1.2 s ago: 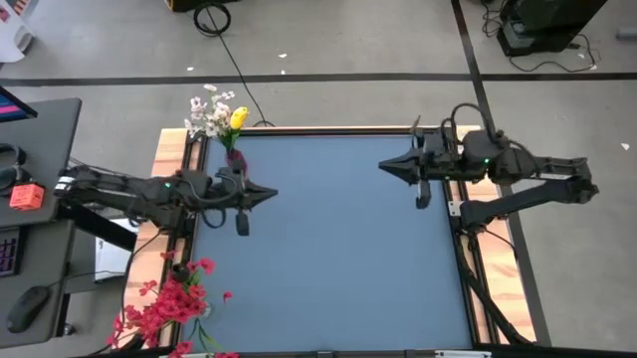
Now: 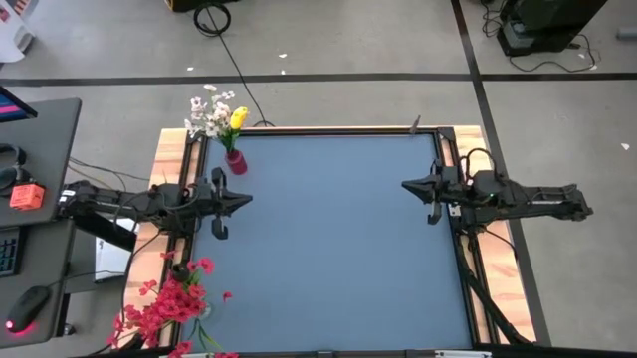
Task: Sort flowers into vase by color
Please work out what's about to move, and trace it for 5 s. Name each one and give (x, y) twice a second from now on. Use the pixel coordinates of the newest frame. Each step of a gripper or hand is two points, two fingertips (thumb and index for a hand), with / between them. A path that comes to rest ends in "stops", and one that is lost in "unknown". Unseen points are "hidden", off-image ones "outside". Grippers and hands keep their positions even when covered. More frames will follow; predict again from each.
robot's left gripper: (252, 199)/(252, 199) (254, 203)/(254, 203) (253, 210)/(253, 210) (253, 212)/(253, 212) (250, 211)/(250, 211) (247, 214)/(247, 214) stops
robot's right gripper: (400, 185)/(400, 185) (396, 189)/(396, 189) (394, 194)/(394, 194) (393, 197)/(393, 197) (394, 198)/(394, 198) stops

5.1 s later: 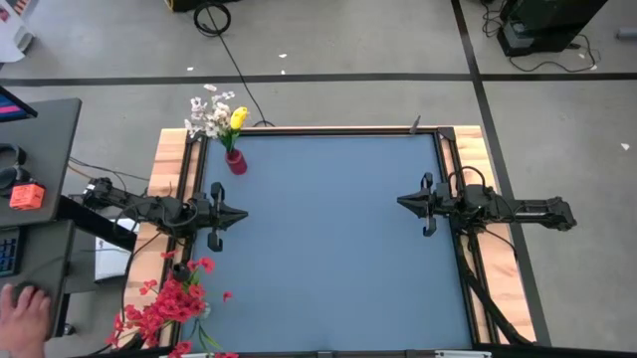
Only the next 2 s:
black computer mouse: (21, 303) (27, 306) (38, 302) stops
human hand: (8, 286)/(30, 287) (14, 288)/(37, 289) (27, 286)/(48, 289) stops

